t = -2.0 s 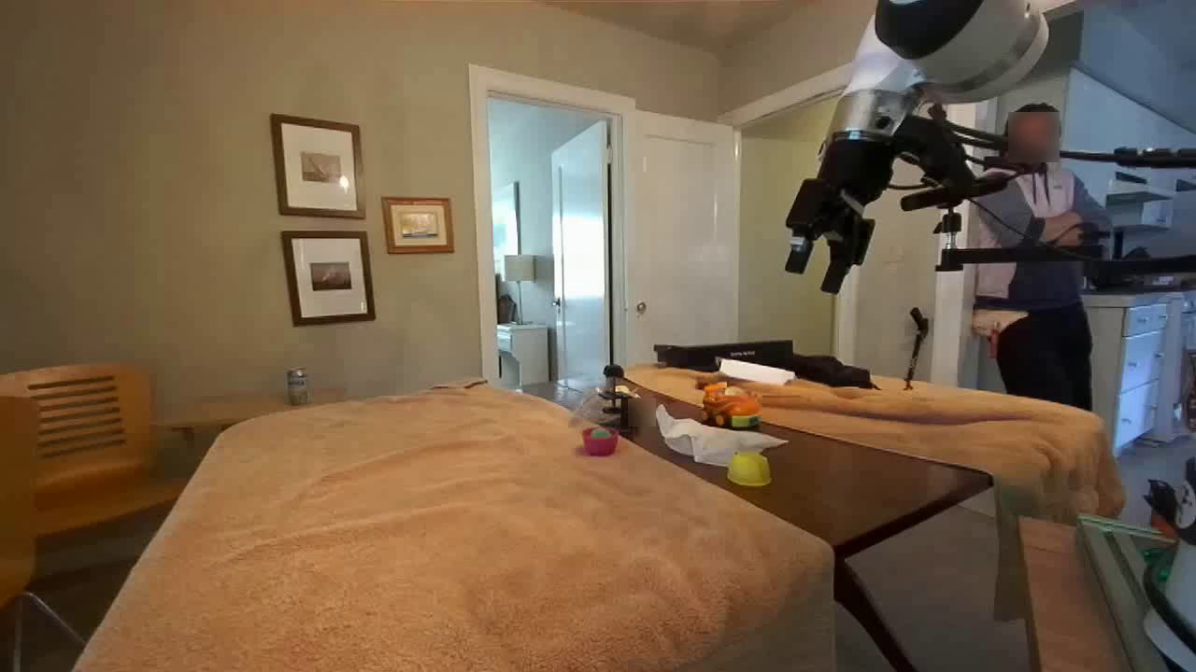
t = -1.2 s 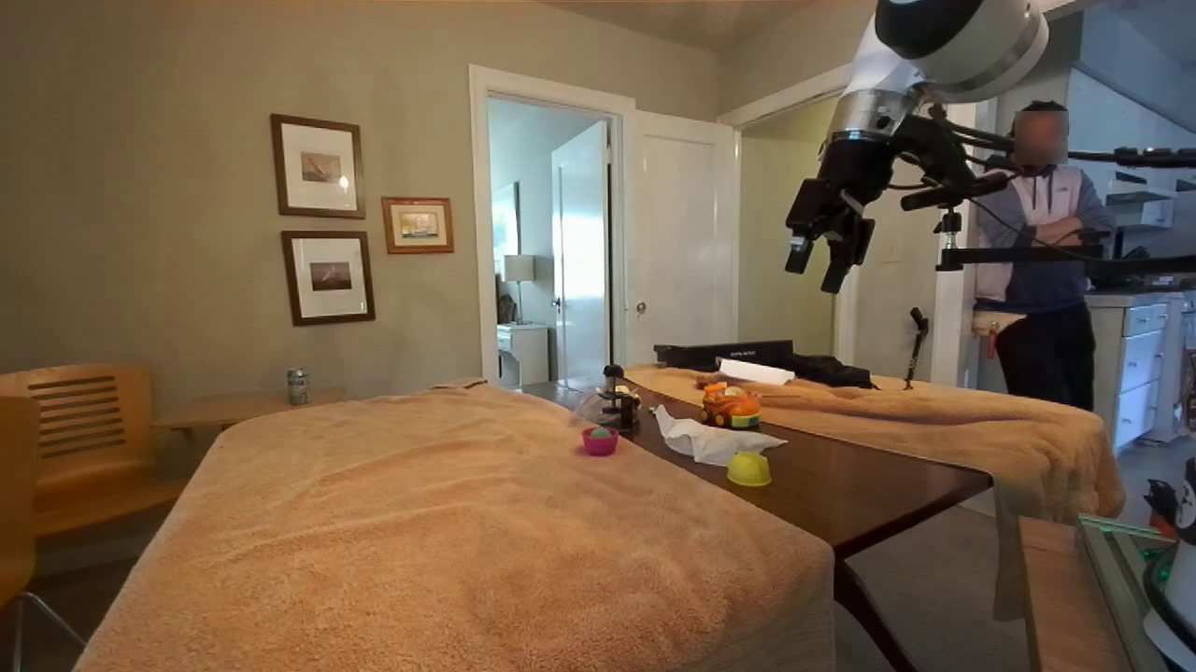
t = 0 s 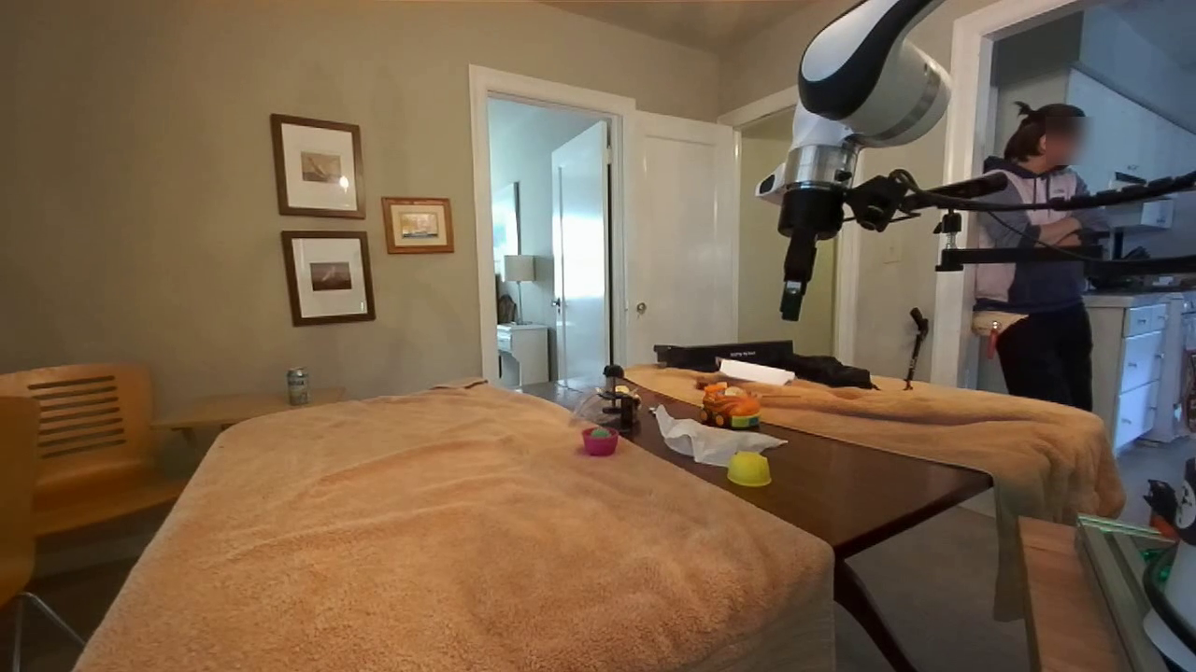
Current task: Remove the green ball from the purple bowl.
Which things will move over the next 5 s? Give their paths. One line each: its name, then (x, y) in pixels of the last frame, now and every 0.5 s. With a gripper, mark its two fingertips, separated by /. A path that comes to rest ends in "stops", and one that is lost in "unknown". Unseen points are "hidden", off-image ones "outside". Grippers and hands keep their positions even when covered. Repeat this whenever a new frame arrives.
gripper: (790, 320)/(789, 315) (780, 319)/(787, 316) (730, 320)/(746, 322) (683, 323)/(694, 325) (654, 338)/(665, 341) (646, 357)/(658, 361) (642, 369)/(655, 374) (634, 373)/(646, 378) (633, 373)/(639, 380) (622, 399)/(614, 410) (617, 407)/(603, 418)

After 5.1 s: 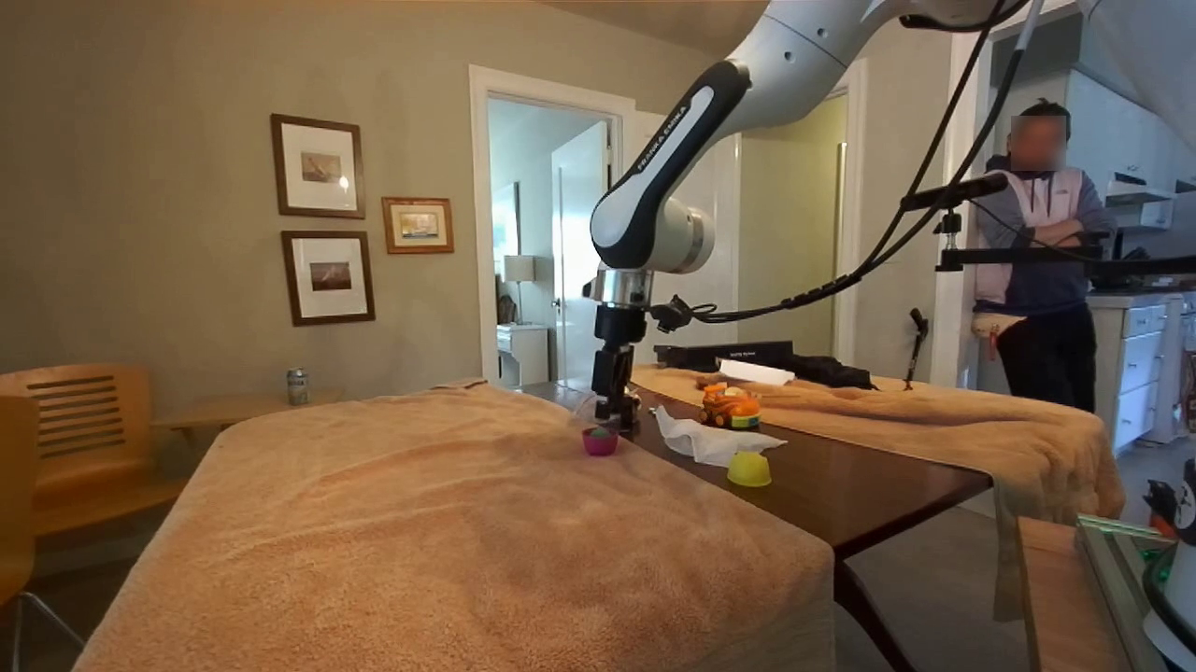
gripper: (616, 407)/(603, 418) (616, 404)/(602, 415) (617, 413)/(606, 422) (619, 414)/(607, 424) (612, 417)/(600, 426) (603, 422)/(592, 430) stops

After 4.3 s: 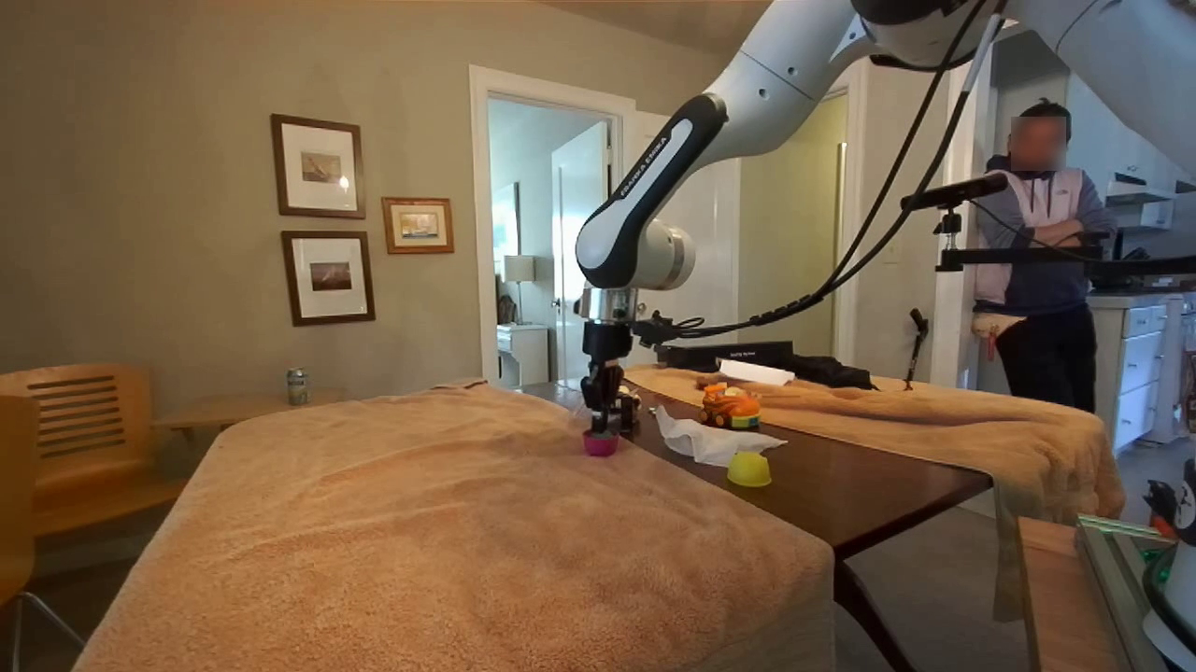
green ball: (600, 437) (597, 428) (594, 419) (594, 409) (647, 389) (741, 398) (785, 401) (788, 425) (785, 452) (780, 452) (775, 452)
gripper: (600, 431)/(599, 431) (601, 431)/(600, 431) (596, 427)/(595, 427) (591, 398)/(590, 398) (641, 375)/(640, 375) (741, 386)/(740, 386) (790, 391)/(789, 391) (785, 387)/(782, 387) (795, 384)/(769, 385) (803, 376)/(760, 379) (781, 362)/(740, 365)

